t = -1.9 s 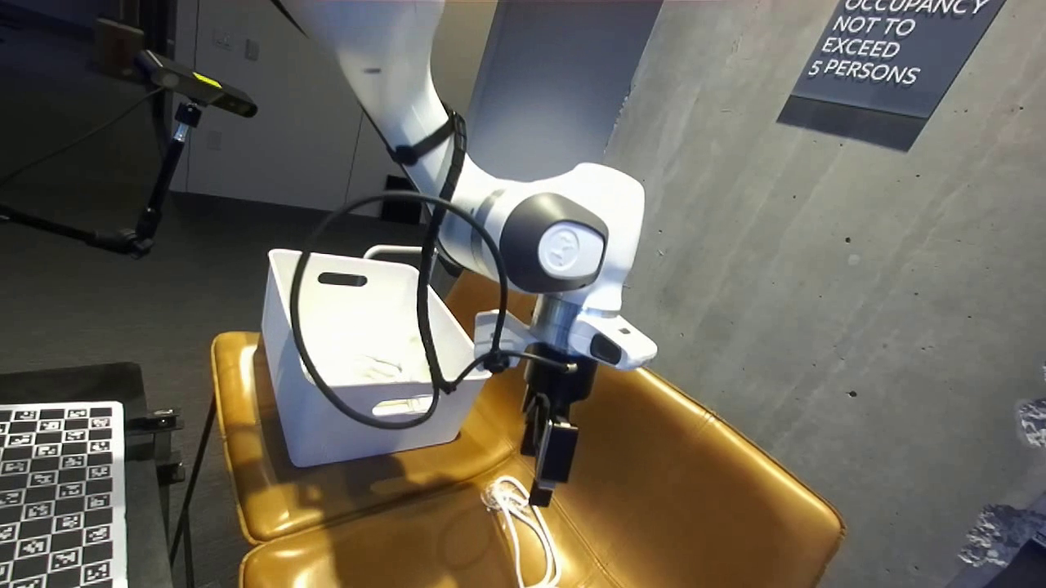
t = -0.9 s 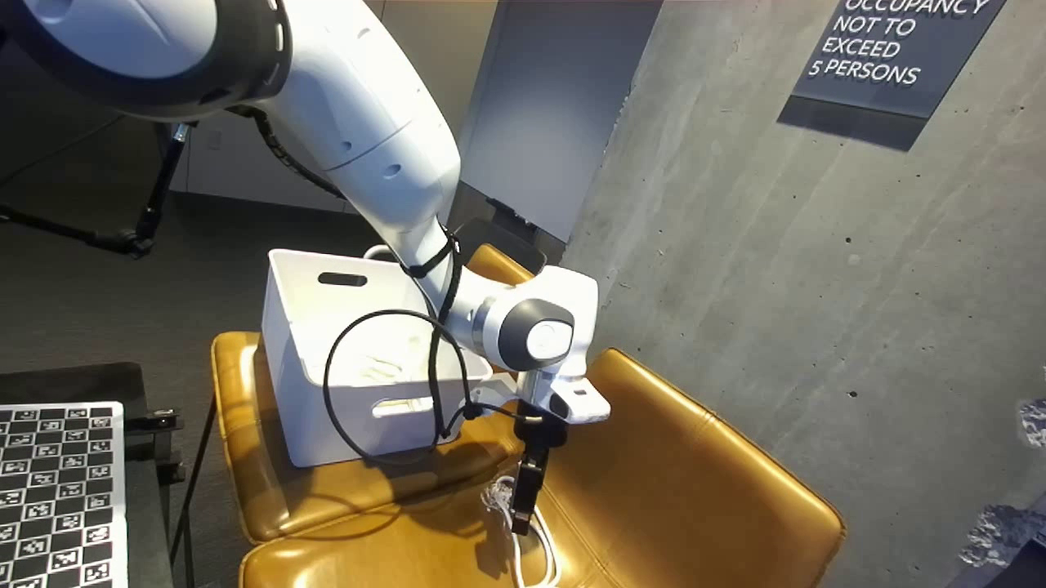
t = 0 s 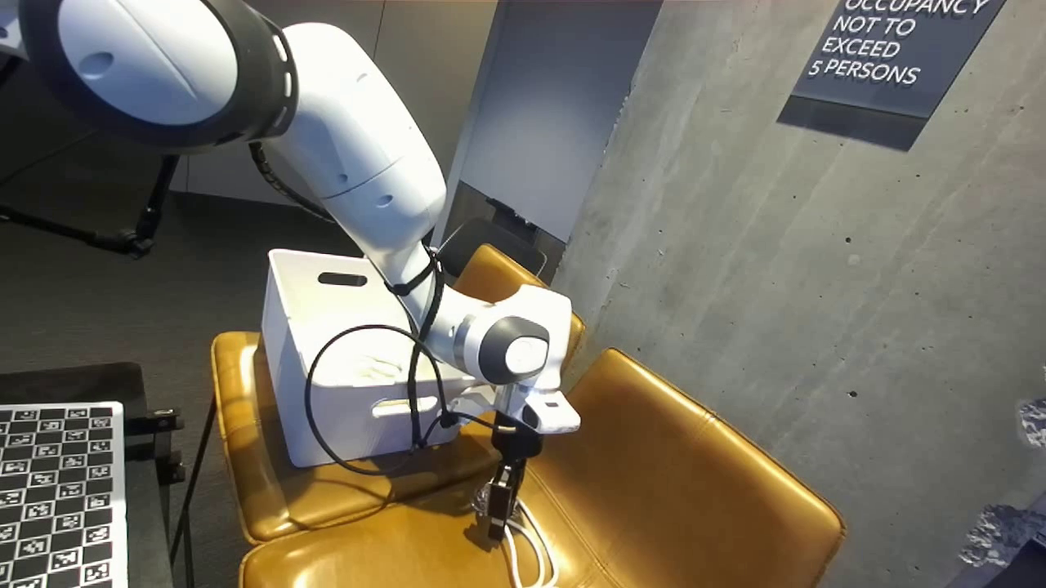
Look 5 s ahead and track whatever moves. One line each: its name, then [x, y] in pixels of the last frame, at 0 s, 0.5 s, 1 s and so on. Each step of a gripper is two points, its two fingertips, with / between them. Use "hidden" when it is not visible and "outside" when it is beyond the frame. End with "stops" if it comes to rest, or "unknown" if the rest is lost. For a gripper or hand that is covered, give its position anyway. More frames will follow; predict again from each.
long white rope: [523, 541] [525, 542] [526, 510] [499, 522] [490, 526] stops
short frayed white rope: [517, 524] [517, 523] [523, 457] [503, 498] [497, 511] stops
gripper: [497, 538]/[504, 520] [501, 521]/[501, 519] [516, 421]/[516, 420] [513, 408]/[513, 405] [508, 446]/[508, 446] [480, 497]/[479, 481] [464, 534]/[466, 509] [471, 524]/[473, 501] [469, 524]/[471, 504] [461, 542]/[463, 523] [465, 532]/[465, 532]

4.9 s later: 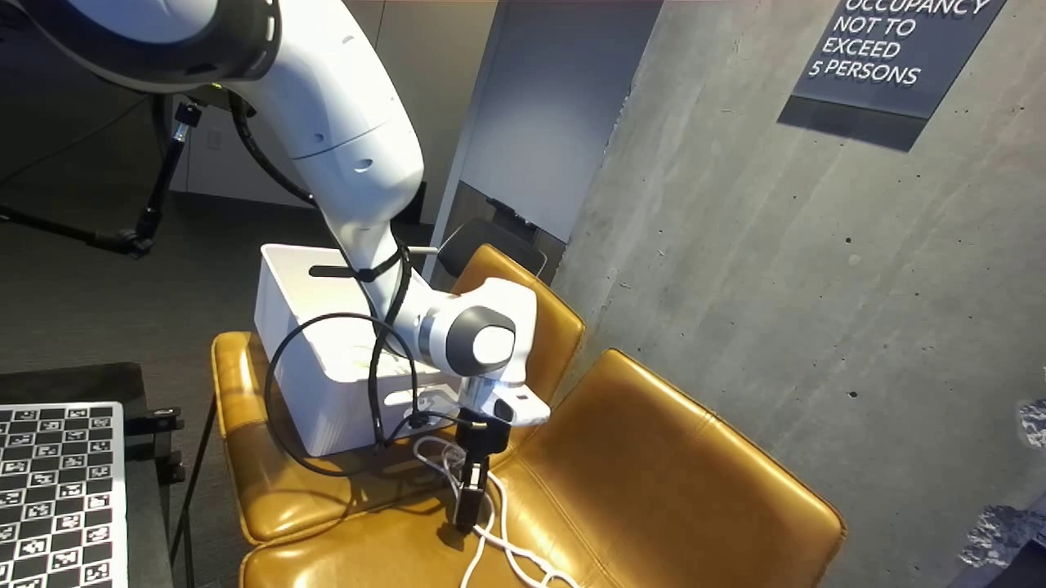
gripper: [464, 536]/[465, 531] [466, 529]/[466, 529] [487, 448]/[487, 448] [501, 393]/[501, 390] [503, 487]/[501, 464] [481, 570]/[484, 528] outside/[492, 556] outside/[481, 570] outside/[478, 573] outside/[472, 567] outside/[469, 564]

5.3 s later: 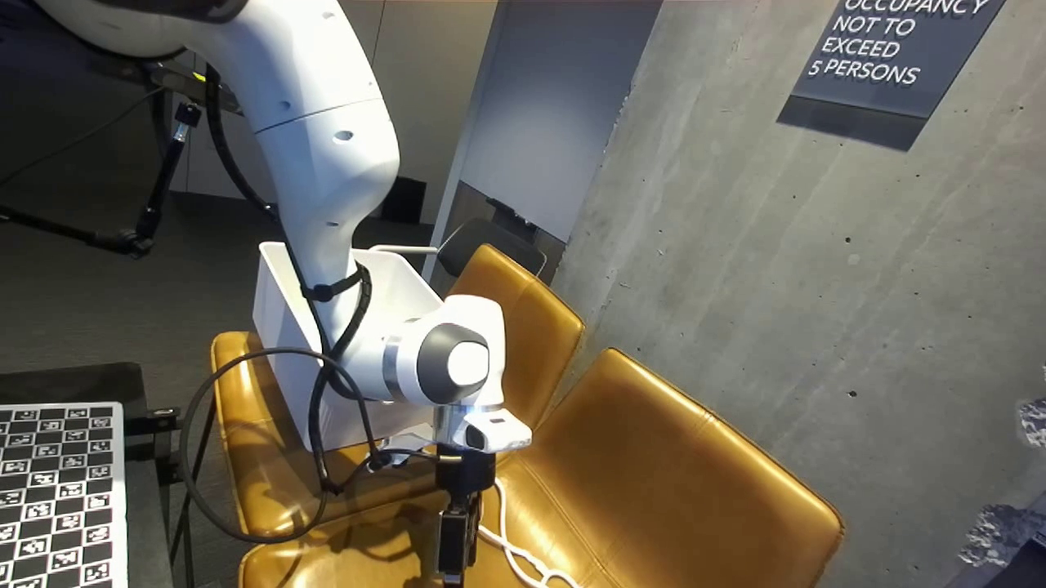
long white rope: [487, 528] [479, 528] [474, 529] [471, 530] [465, 530] [458, 518] [461, 462] [451, 392] [430, 328] [416, 298] [395, 274]
short frayed white rope: [497, 511] [497, 511] [497, 510] [496, 509] [495, 508] [493, 507] [487, 508] [482, 510] [476, 504] [467, 488] [452, 461]
gripper: outside/[468, 562] [433, 554]/[453, 517] [407, 566]/[438, 522] [404, 570]/[434, 533] [398, 583]/[406, 574] [380, 567]/[386, 561] [438, 409]/[441, 404] [447, 221]/[449, 218] [420, 103]/[421, 101] [414, 112]/[415, 110] [375, 88]/[375, 87]

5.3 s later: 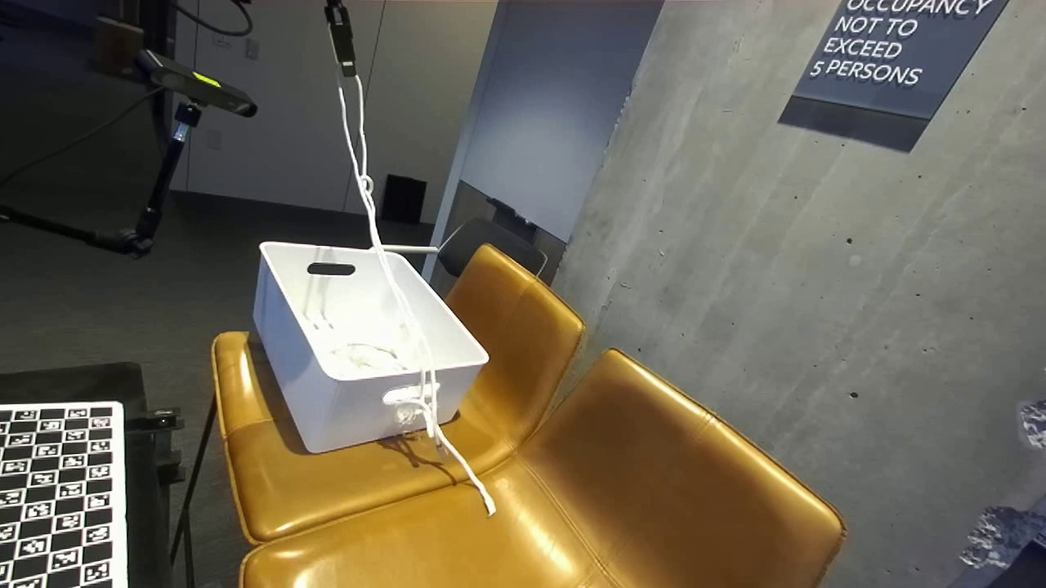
long white rope: [384, 261] [368, 268] [353, 252] [329, 251] [326, 256] [328, 257] [333, 260] [326, 248] [322, 238] [348, 232] [365, 230]
short frayed white rope: [445, 448] [444, 444] [435, 415] [422, 402] [422, 402] [422, 402] [422, 402] [395, 434] [373, 462] stops
gripper: [352, 80]/[351, 79] [334, 107]/[334, 106] [314, 94]/[313, 93] [297, 100]/[295, 99] [308, 116]/[307, 115] [309, 109]/[308, 108] [320, 117]/[319, 116] [310, 110]/[309, 109] [312, 102]/[310, 101] [361, 95]/[360, 94] [400, 86]/[399, 85]

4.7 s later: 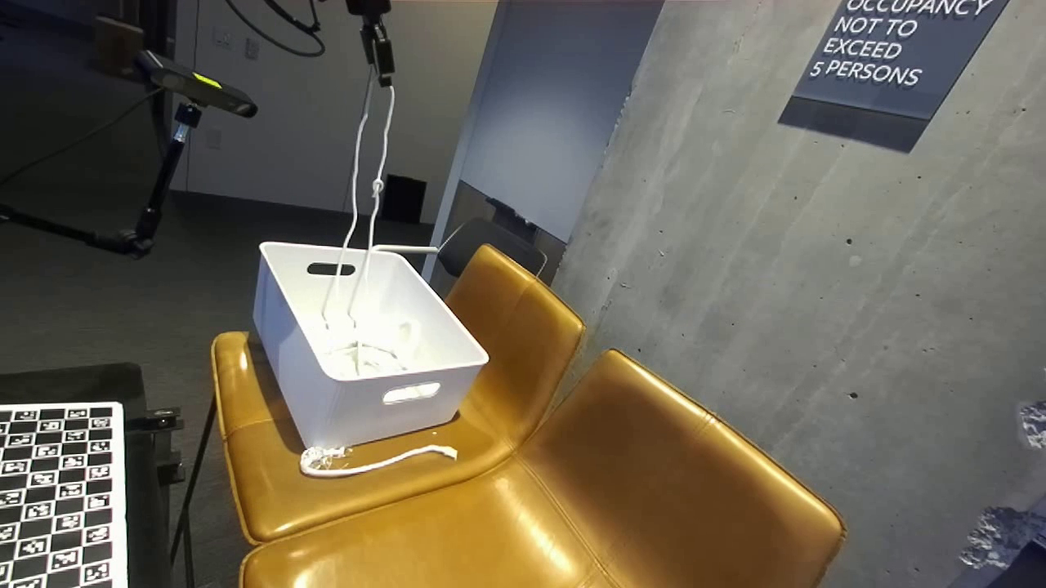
long white rope: [360, 229] [367, 233] [363, 256] [359, 292] [354, 330] [351, 347] [350, 353] [350, 353] hidden hidden hidden
gripper: [387, 89]/[386, 88] [403, 95]/[403, 95] [396, 130]/[395, 130] [394, 210]/[393, 210] [375, 305]/[373, 303] [381, 282]/[372, 272] [418, 264]/[400, 245] [403, 390]/[390, 355] [401, 493]/[390, 448] [396, 492]/[386, 452] [380, 489]/[374, 449]

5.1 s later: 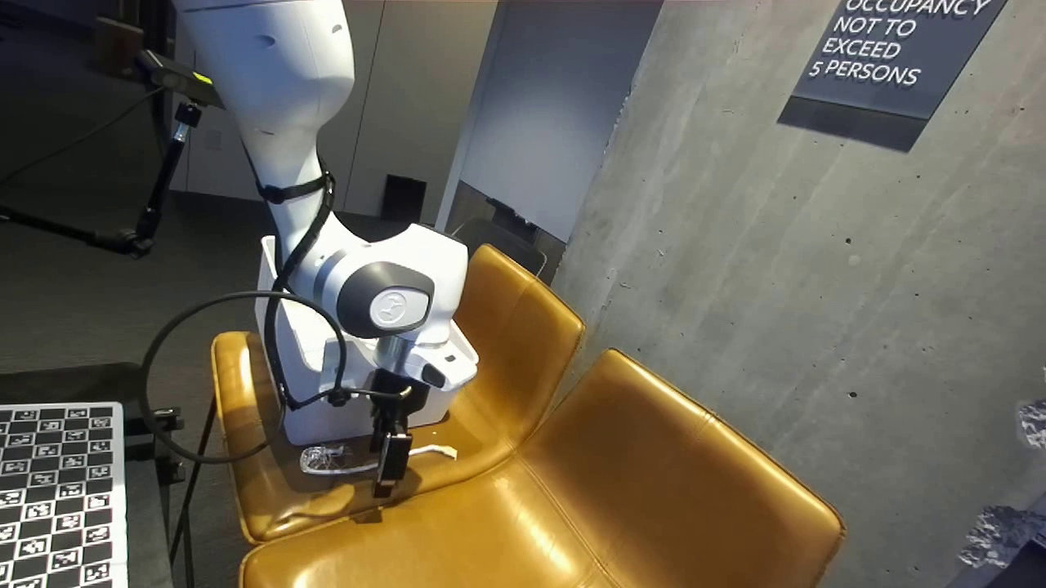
short frayed white rope: [373, 462] [373, 462] [373, 462] [375, 466] [378, 469] [383, 468] [408, 404] [414, 269] [414, 219] [400, 260] [366, 319]
gripper: [382, 495]/[376, 454] [386, 506]/[382, 465] [372, 494]/[370, 453] [363, 504]/[363, 463] [369, 499]/[369, 477] [378, 497]/[378, 494] [424, 408]/[423, 406] [439, 250]/[437, 249] [431, 185]/[429, 184] [421, 221]/[414, 214] [407, 237]/[394, 223]

